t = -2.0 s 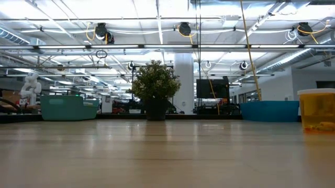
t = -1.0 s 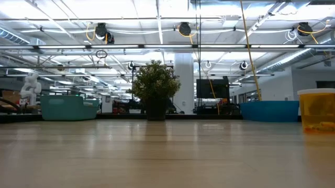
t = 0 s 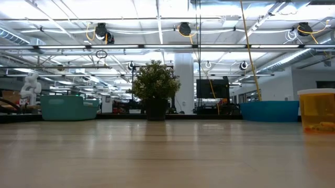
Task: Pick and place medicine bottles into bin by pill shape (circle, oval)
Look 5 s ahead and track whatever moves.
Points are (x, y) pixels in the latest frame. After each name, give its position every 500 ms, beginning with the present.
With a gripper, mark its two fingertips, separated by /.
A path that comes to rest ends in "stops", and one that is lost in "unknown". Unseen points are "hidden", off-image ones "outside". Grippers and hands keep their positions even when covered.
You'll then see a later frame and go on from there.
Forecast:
amber pill bottle with white cap: hidden (184, 11) (181, 22) (176, 38) (172, 52) (173, 51) (173, 50) (173, 50) stops
robot's left gripper: outside outside (183, 29)/(188, 18) (176, 48)/(181, 40) (176, 52)/(182, 43) (178, 50)/(184, 41) (179, 49)/(185, 40) (177, 49)/(185, 33) (165, 66)/(173, 55) (169, 68)/(173, 62) (169, 69)/(173, 64)
robot's right gripper: outside outside outside/(193, 29) (180, 26)/(178, 50) (179, 29)/(177, 45) (180, 30)/(177, 45) (180, 31)/(177, 44) (179, 30)/(176, 43) (179, 30)/(177, 44) (178, 28)/(175, 42) (177, 27)/(175, 45)

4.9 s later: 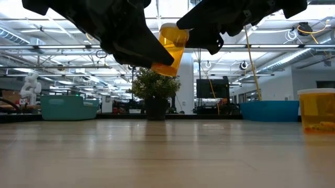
amber pill bottle with white cap: (170, 50) (171, 51) (171, 52) (205, 64) (241, 76) (261, 85) (273, 91) (282, 98) (283, 103) hidden hidden
robot's left gripper: (169, 69)/(173, 63) (169, 70)/(173, 64) (167, 71)/(172, 63) (147, 87)/(157, 82) (154, 80)/(165, 80) (165, 82)/(174, 83) (167, 84)/(174, 84) (168, 84)/(173, 85) stops
robot's right gripper: (178, 27)/(176, 44) (172, 30)/(170, 45) (172, 31)/(171, 45) (197, 45)/(199, 50) (233, 68)/(242, 67) (261, 70)/(273, 67) (275, 78)/(289, 74) (275, 91)/(288, 88) (277, 100)/(291, 98) (277, 103)/(295, 102) (271, 94)/(291, 94)

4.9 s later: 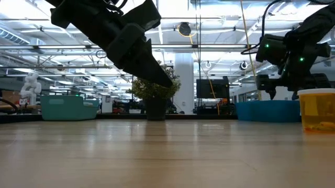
robot's left gripper: (168, 84)/(171, 86) (162, 92)/(165, 97) (156, 98)/(162, 103) (163, 91)/(172, 94) stops
robot's right gripper: (272, 96)/(292, 96) (247, 85)/(262, 88) (241, 81)/(249, 85) (287, 102)/(290, 100) (290, 110)/(293, 108) (284, 113)/(286, 112) (275, 112)/(276, 111) (263, 107)/(265, 107) (258, 108)/(260, 108) (284, 108)/(285, 108) (285, 106)/(286, 106)

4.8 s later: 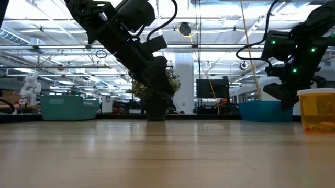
robot's left gripper: (164, 90)/(173, 93) (164, 90)/(173, 93) (164, 90)/(173, 93) (164, 90)/(173, 93) (164, 90)/(173, 93) (166, 89)/(176, 89) (174, 75)/(186, 70) (174, 71)/(187, 65) stops
robot's right gripper: (284, 107)/(286, 106) (286, 105)/(287, 105) (287, 107)/(289, 106) (287, 104)/(289, 104) (289, 97)/(290, 98) (296, 65)/(295, 67) (311, 39)/(304, 49) (298, 32)/(285, 51) outside/(317, 57) (321, 68)/(300, 76) (322, 91)/(304, 93)

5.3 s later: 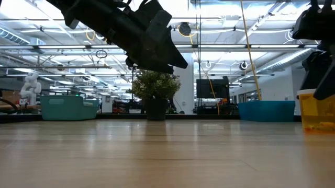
amber pill bottle with white cap: (319, 111) (317, 111) (311, 108) (262, 75) (239, 56) (248, 68) (248, 69) (250, 72) (252, 74) (254, 77) (258, 83)
robot's left gripper: (173, 71)/(187, 66) (174, 71)/(187, 66) (174, 71)/(187, 65) (171, 63)/(184, 61) (170, 62)/(181, 60) (168, 67)/(179, 64) (170, 66)/(181, 63) (170, 64)/(180, 63) (165, 70)/(172, 67) (162, 68)/(168, 62) (159, 55)/(163, 47)
robot's right gripper: (312, 96)/(297, 97) (310, 97)/(300, 97) (305, 93)/(297, 95) (258, 63)/(257, 69) (236, 47)/(239, 51) (244, 61)/(249, 62) (244, 62)/(249, 63) (248, 66)/(254, 66) (253, 71)/(259, 69) (250, 69)/(258, 68) (254, 77)/(263, 76)

